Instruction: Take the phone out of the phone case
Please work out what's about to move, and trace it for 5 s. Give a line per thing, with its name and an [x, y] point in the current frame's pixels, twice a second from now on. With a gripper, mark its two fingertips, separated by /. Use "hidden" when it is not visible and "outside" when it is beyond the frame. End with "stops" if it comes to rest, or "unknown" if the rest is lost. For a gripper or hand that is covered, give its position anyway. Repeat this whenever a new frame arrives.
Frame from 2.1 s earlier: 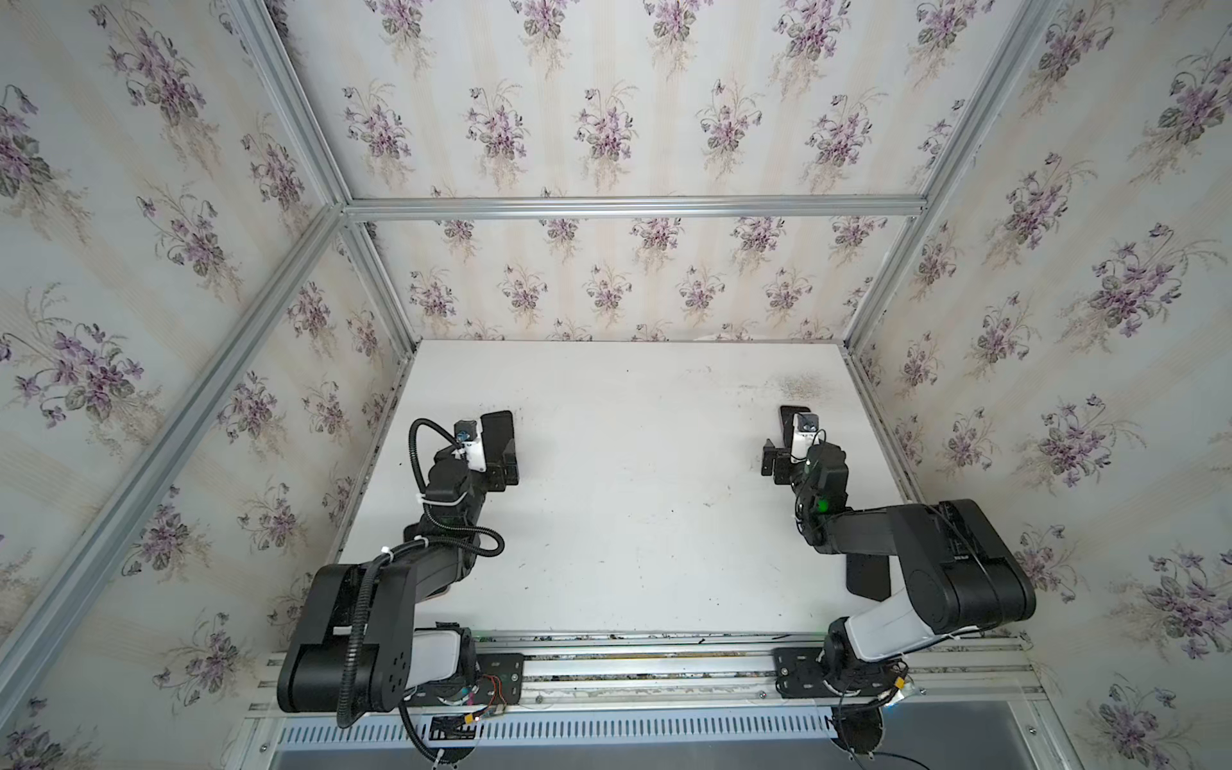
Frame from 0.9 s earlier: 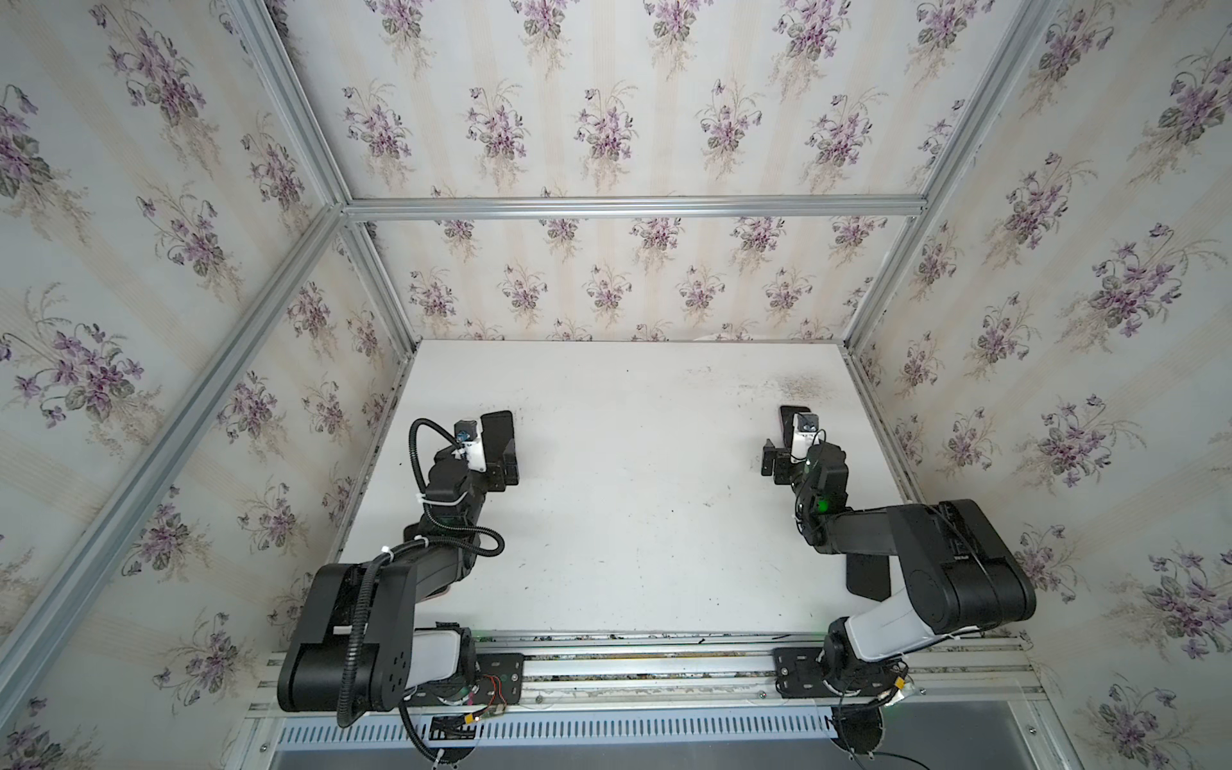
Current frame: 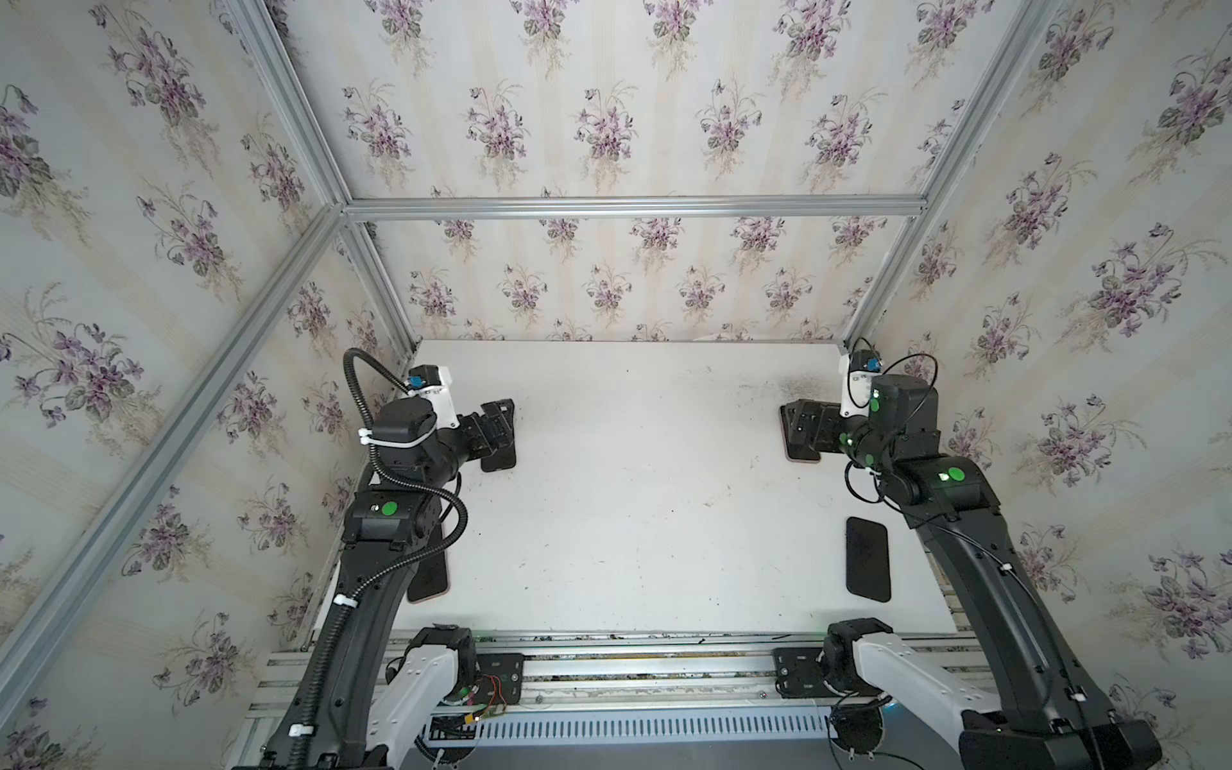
black smartphone: [868, 558] [868, 558] [868, 558] [868, 558] [868, 558] [860, 554] [856, 550] [855, 549] [855, 549] [841, 529] [787, 487]
black phone case: [868, 558] [868, 558] [868, 558] [868, 558] [868, 558] [860, 554] [856, 550] [855, 549] [855, 549] [841, 529] [787, 487]
robot's left gripper: [465, 417]/[511, 403] [530, 440]/[576, 432] [558, 445]/[604, 441] [561, 442]/[608, 441] [560, 442]/[606, 442] [561, 444]/[608, 443] [563, 443]/[609, 442] [564, 441]/[610, 440] [567, 439]/[612, 438] [573, 431]/[618, 429] [586, 421]/[629, 418]
robot's right gripper: [789, 407]/[842, 413] [794, 465]/[847, 482] [849, 527]/[891, 574] [868, 547]/[900, 599] [860, 545]/[893, 594] [839, 536]/[875, 581] [821, 541]/[865, 578] [827, 547]/[867, 581] [828, 548]/[862, 576] [817, 526]/[852, 553] [769, 502]/[806, 517]

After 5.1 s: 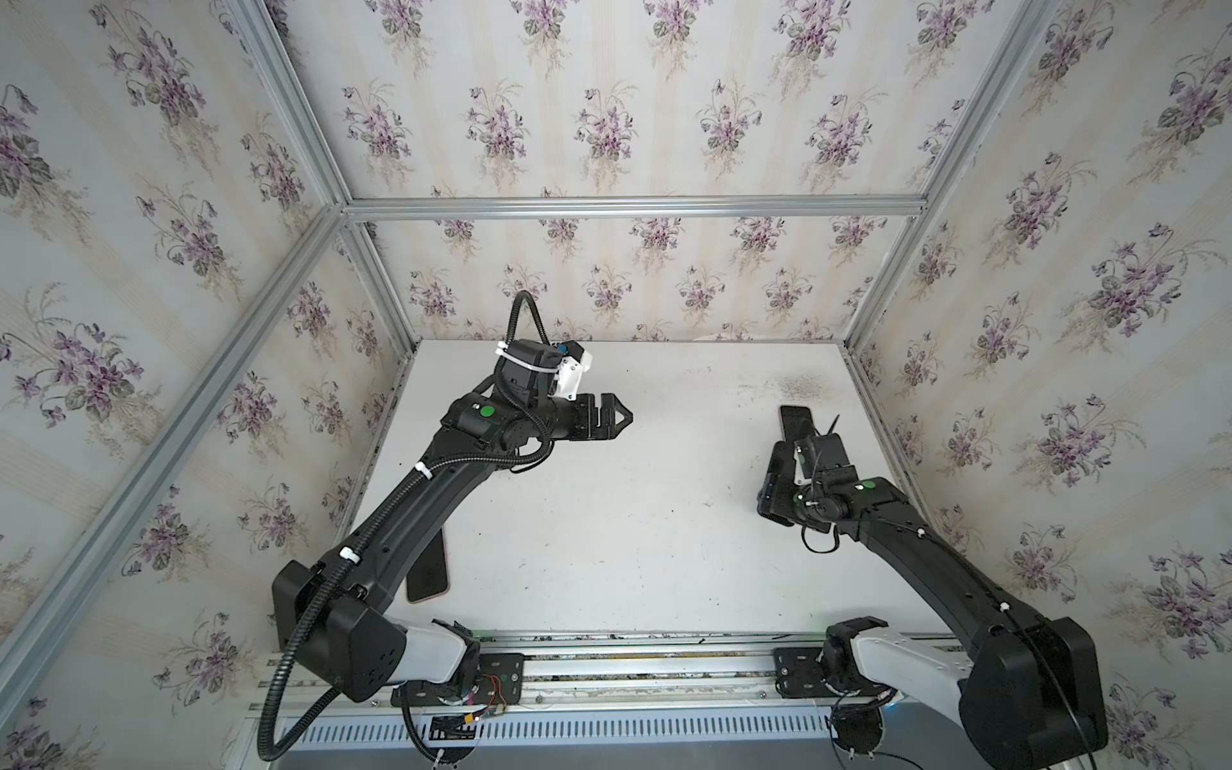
black smartphone: [780, 481] [706, 458] [665, 446] [656, 445] [654, 445] [645, 433] [626, 386] [606, 320] stops
black phone case: [780, 481] [706, 458] [665, 446] [656, 445] [654, 445] [645, 433] [626, 386] [606, 320] stops
robot's left gripper: [588, 420]/[631, 417] [606, 420]/[646, 418] [617, 422]/[651, 421] [634, 420]/[646, 420] [639, 423]/[643, 423] [635, 420]/[638, 421] [593, 355]/[597, 354] [571, 310]/[573, 307] stops
robot's right gripper: [760, 497]/[797, 510] [680, 474]/[717, 467] [649, 475]/[684, 460] [645, 477]/[679, 461] [643, 479]/[678, 462] [640, 478]/[675, 460] [640, 453]/[686, 437] [666, 402]/[698, 415] [653, 357]/[660, 376] [640, 339]/[642, 353] [643, 338]/[643, 348]

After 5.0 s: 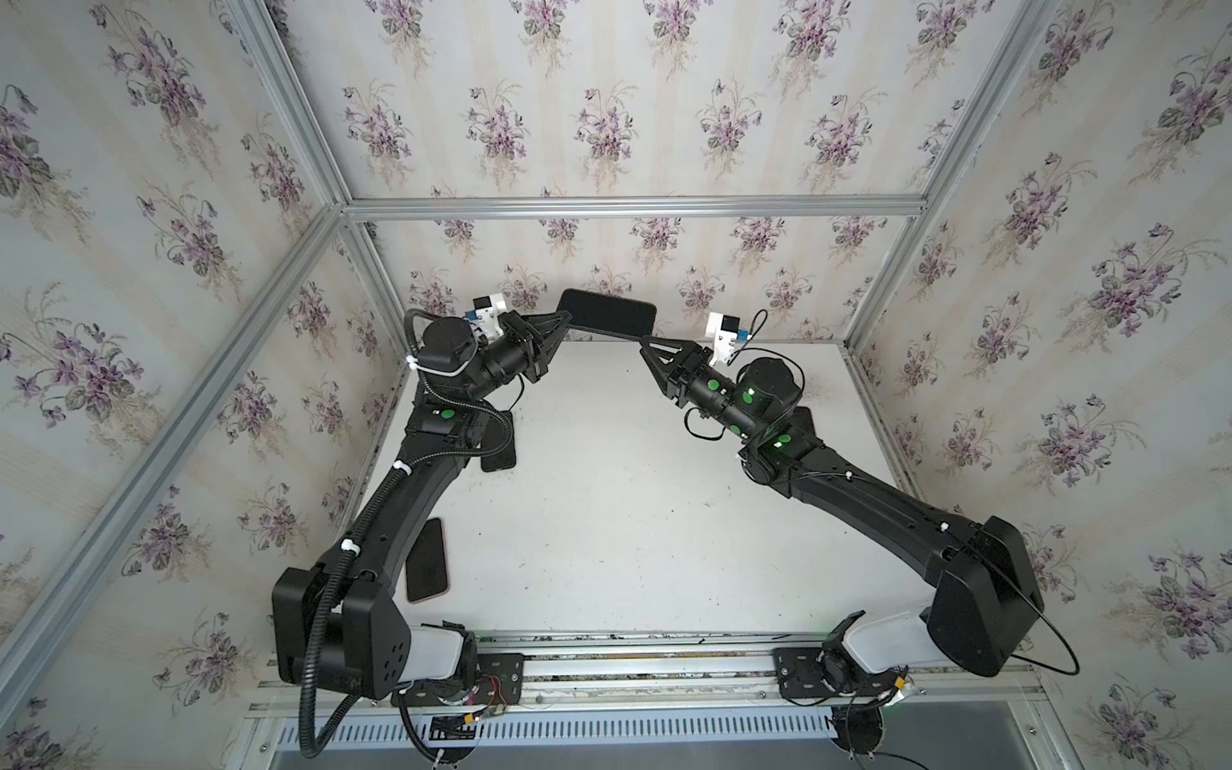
black smartphone: [606, 314] [606, 316] [606, 318] [606, 318] [606, 317] [610, 312] [615, 307] [621, 302] [628, 303] [641, 316] [633, 355]
black phone case: [606, 314] [606, 316] [606, 318] [606, 318] [606, 317] [610, 312] [615, 307] [621, 302] [628, 303] [641, 316] [633, 355]
robot's left gripper: [568, 318]/[568, 314] [569, 321]/[569, 317] [569, 321]/[569, 316] [569, 321]/[569, 317] [570, 320]/[569, 316] [571, 317]/[571, 313] [576, 309]/[576, 304] [582, 303]/[581, 298] [587, 297]/[586, 292] [601, 296]/[602, 292] [602, 337]/[604, 338]
robot's right gripper: [642, 339]/[643, 348] [643, 333]/[643, 342] [642, 333]/[642, 337] [642, 335]/[642, 341] [641, 338]/[641, 339] [639, 341]/[639, 343] [641, 338]/[644, 338] [647, 339]/[650, 336] [654, 340]/[658, 337] [682, 360]/[711, 340] [692, 416]/[714, 380]

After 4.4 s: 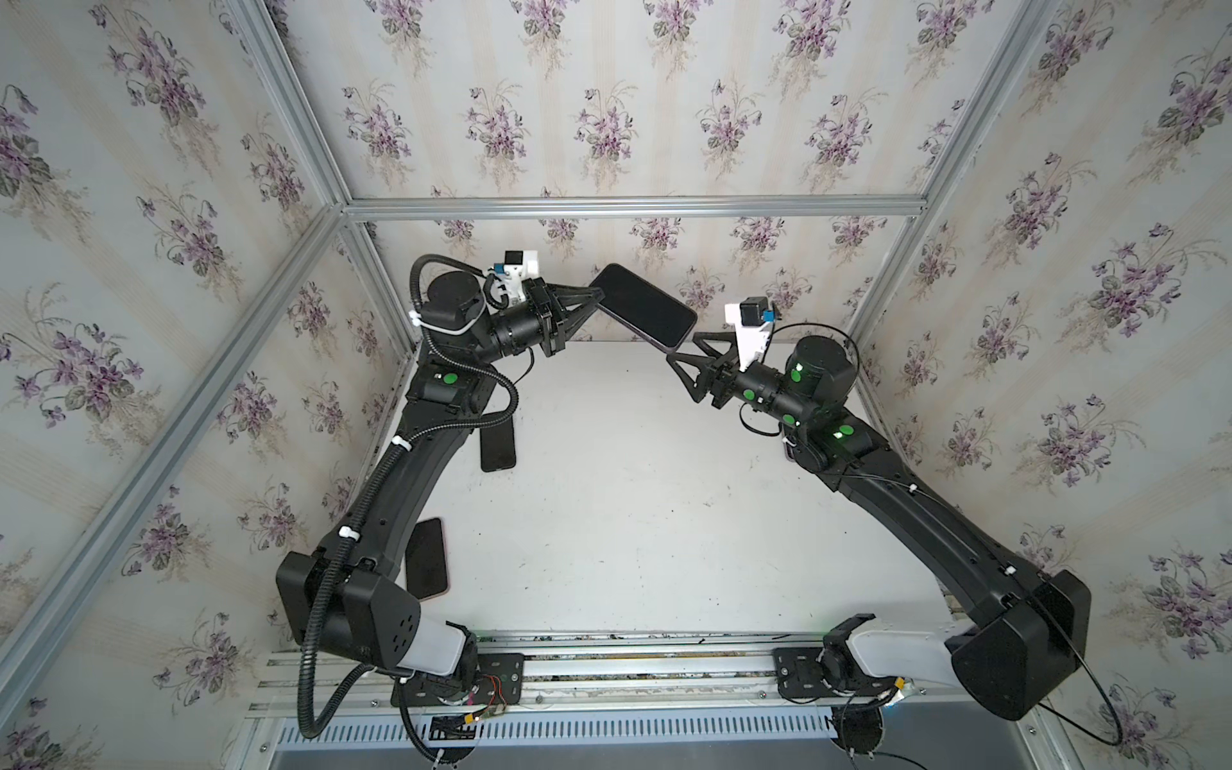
black smartphone: [643, 308] [635, 347] [627, 386] [628, 412] [629, 415] stops
black phone case: [643, 308] [635, 347] [627, 386] [628, 412] [629, 415] stops
robot's left gripper: [600, 296]/[600, 292] [600, 316]/[602, 316] [596, 381]/[598, 385] [609, 385]/[611, 389] [610, 386]/[613, 390] [611, 387]/[614, 391] [615, 386]/[617, 390] [621, 383]/[623, 386] [623, 381]/[624, 385] [631, 377]/[633, 380] [639, 366]/[641, 367]
robot's right gripper: [670, 355]/[695, 337] [692, 404]/[720, 370] [679, 440]/[686, 409] [657, 460]/[658, 436] [656, 459]/[656, 442] [656, 459]/[656, 449] [657, 459]/[657, 455] [651, 466]/[651, 458] [650, 464]/[650, 460] [652, 466]/[652, 462] [650, 452]/[651, 449]

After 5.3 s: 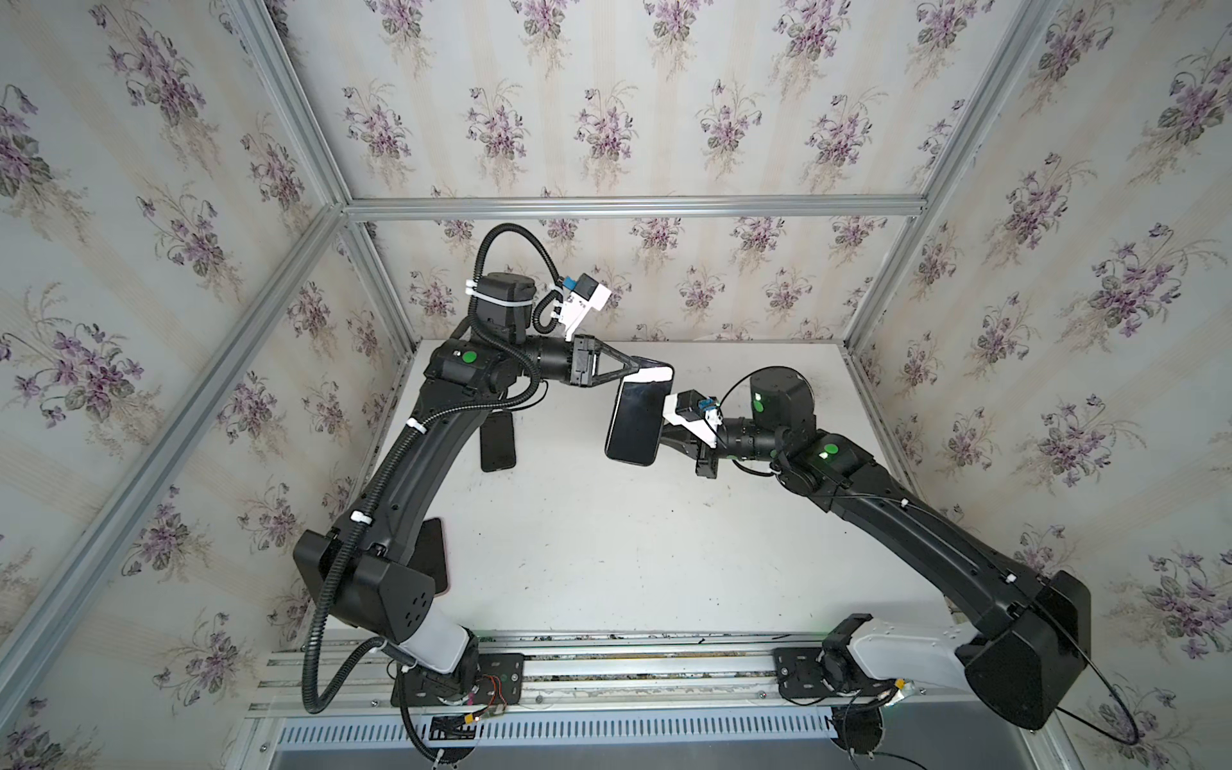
black smartphone: [639, 416] [638, 379] [637, 343] [636, 340] [634, 336] [638, 341] [641, 351] [646, 386] [657, 431] [665, 456] [665, 464]
black phone case: [639, 416] [638, 379] [637, 343] [636, 340] [634, 336] [638, 341] [641, 351] [646, 386] [657, 432] [665, 458] [666, 466]
robot's left gripper: [634, 364]/[636, 364] [615, 323]/[616, 320] [613, 306]/[613, 302] [612, 301]/[612, 298] [613, 298]/[613, 295] [619, 301]/[619, 298] [620, 310]/[620, 307] [622, 344]/[623, 342] [626, 405]/[636, 389] [626, 411]/[646, 396] [639, 452]/[668, 464]
robot's right gripper: [649, 437]/[649, 434] [673, 421]/[694, 395] [672, 388]/[683, 374] [670, 385]/[679, 372] [665, 385]/[672, 375] [659, 380]/[666, 372] [661, 389]/[663, 386] [665, 411]/[665, 411] [673, 446]/[674, 447] [679, 469]/[681, 470] [678, 472]/[680, 473]

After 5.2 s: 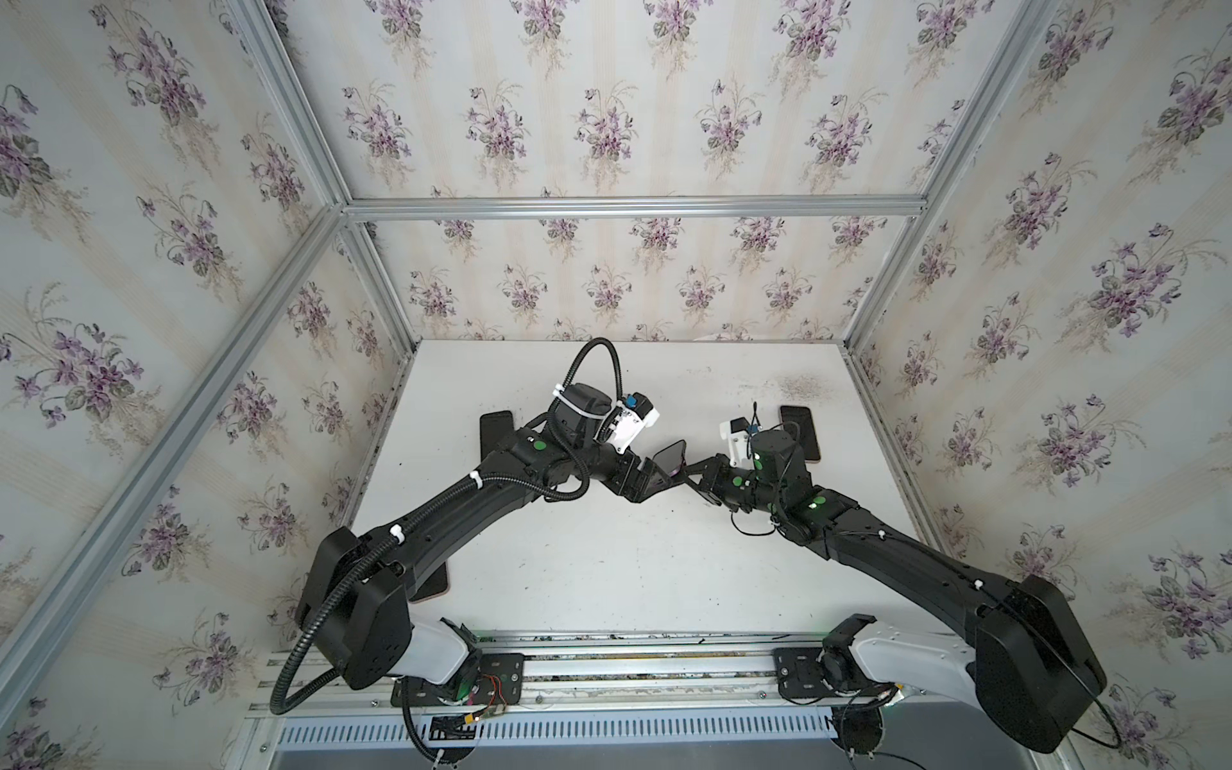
black smartphone: [664, 466] [664, 471] [666, 475] [665, 478] [660, 477] [649, 471] [638, 470] [625, 475] hidden hidden [624, 489]
black phone case: [666, 468] [666, 473] [666, 477] [667, 480] [667, 480] [665, 477] [669, 477] [681, 479] [681, 483] stops
robot's left gripper: [641, 463]/[670, 483] [645, 460]/[674, 484] [651, 463]/[674, 483] [664, 476]/[669, 481] [664, 475]/[667, 478] [649, 463]/[652, 465] [641, 459]/[644, 462] [624, 459]/[627, 462] [620, 471]/[622, 475] [625, 484]/[626, 487] [629, 497]/[630, 501]
robot's right gripper: [678, 472]/[680, 473] [679, 475]/[680, 477] [679, 477]/[681, 478] [679, 477]/[681, 478] [679, 477]/[680, 478] [678, 479]/[680, 480] [687, 487]/[689, 489] [697, 496]/[699, 498] [697, 500]/[699, 502] stops

